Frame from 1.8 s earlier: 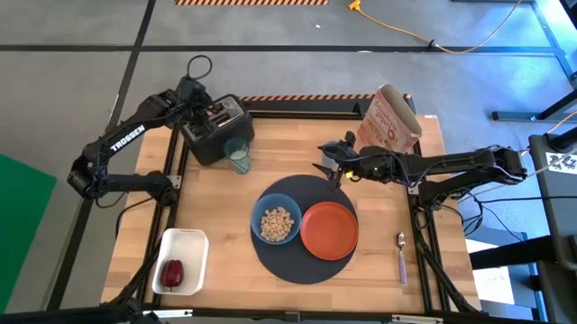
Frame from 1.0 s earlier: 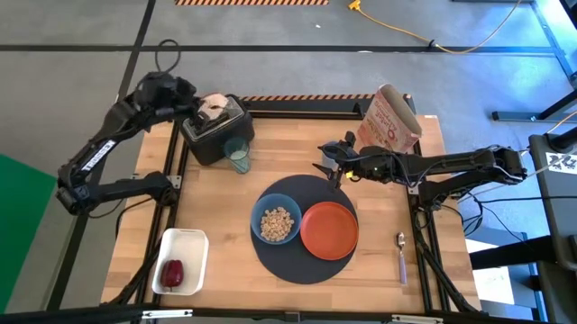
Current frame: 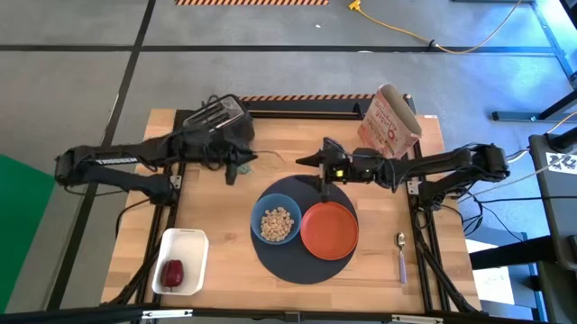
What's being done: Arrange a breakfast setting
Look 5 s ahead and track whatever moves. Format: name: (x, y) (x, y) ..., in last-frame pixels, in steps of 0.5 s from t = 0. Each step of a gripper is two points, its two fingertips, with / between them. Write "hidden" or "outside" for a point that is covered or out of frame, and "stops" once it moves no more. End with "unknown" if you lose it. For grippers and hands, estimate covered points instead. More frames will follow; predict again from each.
bagel half: (267, 163) (277, 171) (288, 179) (301, 186) (312, 196) (320, 211) (328, 227) (325, 227) (325, 227) (321, 235) (321, 235)
robot's left gripper: (257, 153)/(257, 155) (276, 169)/(276, 171) (280, 168)/(280, 171) (279, 160)/(280, 162) (280, 161)/(281, 164) (280, 160)/(280, 163) (280, 160)/(280, 163) (280, 160)/(280, 163) (280, 160)/(280, 163) (279, 161)/(280, 164) (274, 167)/(274, 170)
robot's right gripper: (294, 176)/(296, 162) (291, 182)/(292, 168) (292, 177)/(292, 172) (300, 178)/(301, 175) (321, 205)/(321, 203) (329, 223)/(330, 221) (329, 221)/(329, 220) (326, 221)/(327, 220) (326, 222)/(328, 220) (324, 223)/(328, 215) (319, 223)/(321, 209)

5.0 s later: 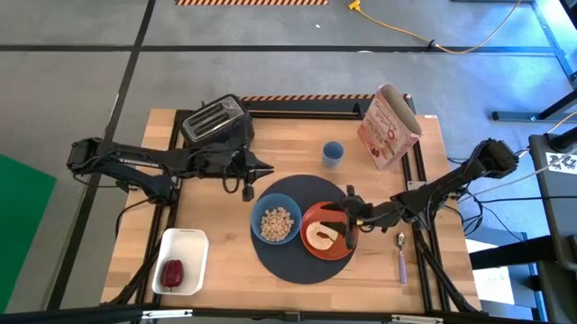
robot's left gripper: (274, 167)/(274, 170) (244, 189)/(244, 192) (216, 227)/(215, 230) (197, 254)/(198, 256) (192, 259)/(195, 260) (223, 239)/(225, 239) (232, 241)/(232, 241) (206, 245)/(207, 245) (190, 259)/(200, 261) (175, 267)/(188, 272) (167, 271)/(185, 275)
robot's right gripper: (319, 223)/(321, 209) (312, 194)/(314, 178) (313, 164)/(317, 150) (315, 148)/(321, 133) (319, 136)/(327, 121) (320, 144)/(326, 127) stops

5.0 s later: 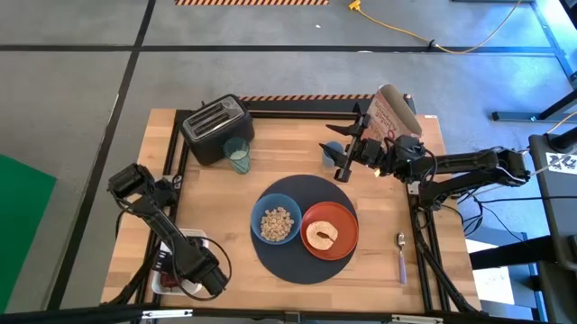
dark red apple: (172, 274) (172, 274) (175, 272) hidden hidden hidden hidden (256, 203) (266, 189) (269, 180) (274, 178)
robot's left gripper: (167, 271)/(185, 275) (167, 270)/(188, 275) (168, 271)/(187, 278) (169, 265)/(188, 271) (180, 253)/(199, 258) (218, 220)/(232, 232) (233, 205)/(240, 223) (263, 189)/(261, 206) (275, 173)/(267, 178) (279, 169)/(270, 173) (286, 164)/(276, 170)
robot's right gripper: (320, 143)/(326, 126) (319, 137)/(326, 121) (319, 136)/(326, 120) (319, 136)/(326, 120) (319, 139)/(325, 123) (311, 152)/(313, 136) (300, 178)/(299, 165) (301, 189)/(296, 178) (292, 200)/(286, 184) (287, 184)/(282, 166) (279, 189)/(275, 170)

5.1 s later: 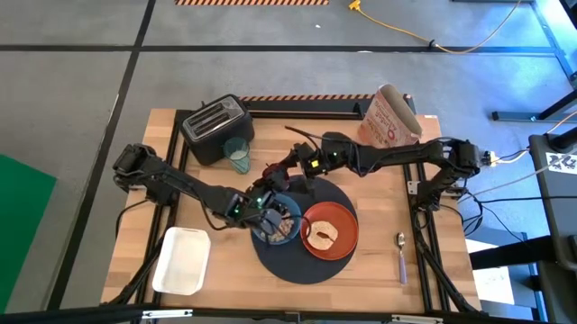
dark red apple: (275, 177) (277, 175) (280, 175) (279, 173) (281, 177) (290, 177) (302, 175) (307, 175) stops
robot's left gripper: (287, 164)/(277, 170) (289, 163)/(279, 169) (283, 157)/(280, 170) (268, 149)/(276, 170) (255, 146)/(265, 169) (260, 158)/(270, 184) (284, 162)/(291, 183) (301, 164)/(303, 177) (304, 165)/(305, 171) (306, 170)/(306, 170) (306, 170)/(306, 170)
robot's right gripper: (278, 190)/(274, 171) (275, 188)/(272, 171) (275, 187)/(272, 169) (274, 186)/(270, 167) (281, 194)/(273, 175) (277, 184)/(275, 163) (296, 181)/(303, 162) stops

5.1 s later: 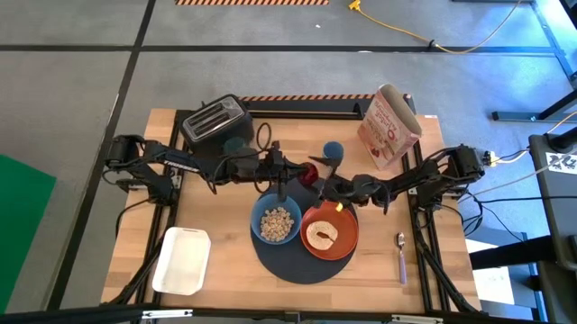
dark red apple: (307, 175) (313, 179) (320, 191) (325, 201) (331, 210) stops
robot's left gripper: (307, 169)/(307, 170) (312, 172)/(312, 173) (323, 187)/(323, 187) (339, 210)/(339, 210) (338, 212)/(338, 213) (338, 204)/(338, 209) (311, 184)/(313, 190) (289, 182)/(291, 187) (267, 175)/(270, 180) (263, 162)/(267, 167) (264, 155)/(266, 161)
robot's right gripper: (297, 180)/(307, 158) (309, 192)/(314, 169) (345, 187)/(347, 162) (347, 185)/(349, 160) (344, 186)/(347, 161) (344, 174)/(351, 151) (345, 169)/(354, 147) (341, 163)/(354, 143) (336, 164)/(349, 146) (348, 177)/(363, 164) (358, 196)/(373, 184)

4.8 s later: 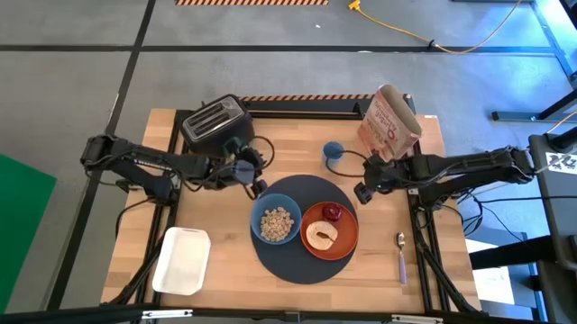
robot's left gripper: (263, 155)/(267, 160) (262, 156)/(264, 161) (260, 147)/(263, 153) (268, 140)/(270, 145) (271, 134)/(274, 139) (273, 137)/(275, 142) (270, 135)/(273, 140) stops
robot's right gripper: (355, 188)/(371, 176) (368, 212)/(385, 202) (387, 246)/(403, 236) (394, 265)/(407, 253) (395, 264)/(402, 257) (397, 265)/(399, 263) (365, 229)/(366, 227) (330, 173)/(331, 171) (318, 184)/(319, 182) (362, 200)/(363, 199) (350, 200)/(351, 198)

